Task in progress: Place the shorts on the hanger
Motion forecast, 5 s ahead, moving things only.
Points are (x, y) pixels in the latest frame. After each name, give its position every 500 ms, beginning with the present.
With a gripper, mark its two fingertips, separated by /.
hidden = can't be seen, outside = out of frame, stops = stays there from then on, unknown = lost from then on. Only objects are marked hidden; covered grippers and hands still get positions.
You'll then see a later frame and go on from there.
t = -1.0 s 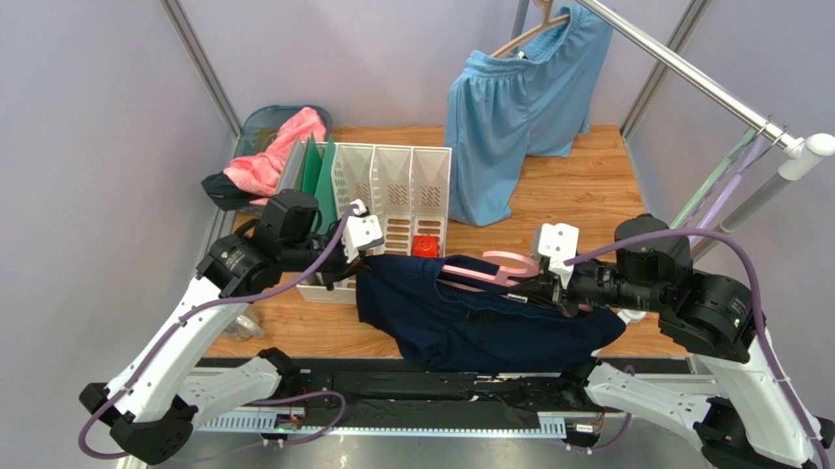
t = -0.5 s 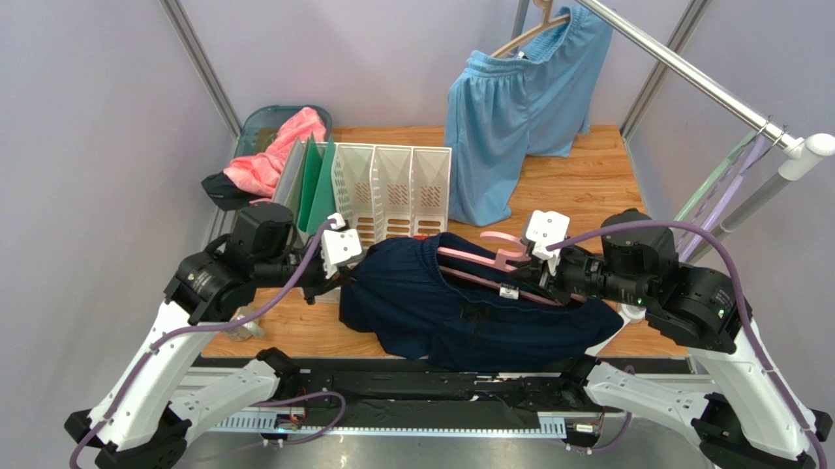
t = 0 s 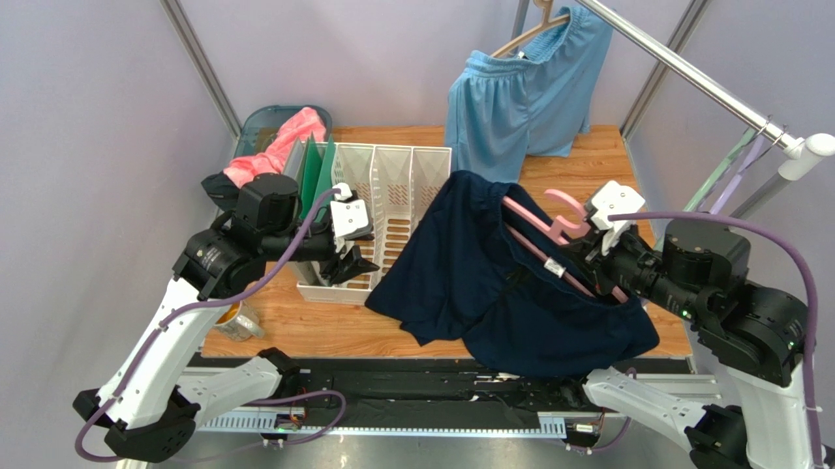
navy shorts: (509, 278) (560, 264) (550, 217) (536, 161) (560, 136) (579, 128) (549, 137) (545, 137) (563, 127) (551, 136) (536, 148)
pink hanger: (561, 242) (610, 232) (587, 149) hidden hidden (603, 29) (584, 36) (581, 36) (607, 33) (590, 39) (578, 46)
robot's left gripper: (374, 240)/(379, 266) (387, 230)/(392, 258) (389, 231)/(394, 259) (388, 236)/(393, 263) (387, 240)/(392, 267) (386, 242)/(391, 270) (378, 249)/(384, 277) (376, 253)/(382, 281) (376, 254)/(383, 281) (377, 253)/(384, 281) (373, 240)/(384, 267)
robot's right gripper: (564, 244)/(564, 244) (617, 236)/(617, 236) (581, 159)/(581, 159) (567, 90)/(567, 90) (573, 72)/(573, 72) (591, 63)/(591, 63) (572, 62)/(572, 62) (567, 55)/(567, 55) (592, 50)/(592, 50) (578, 42)/(594, 61) (578, 42)/(611, 77)

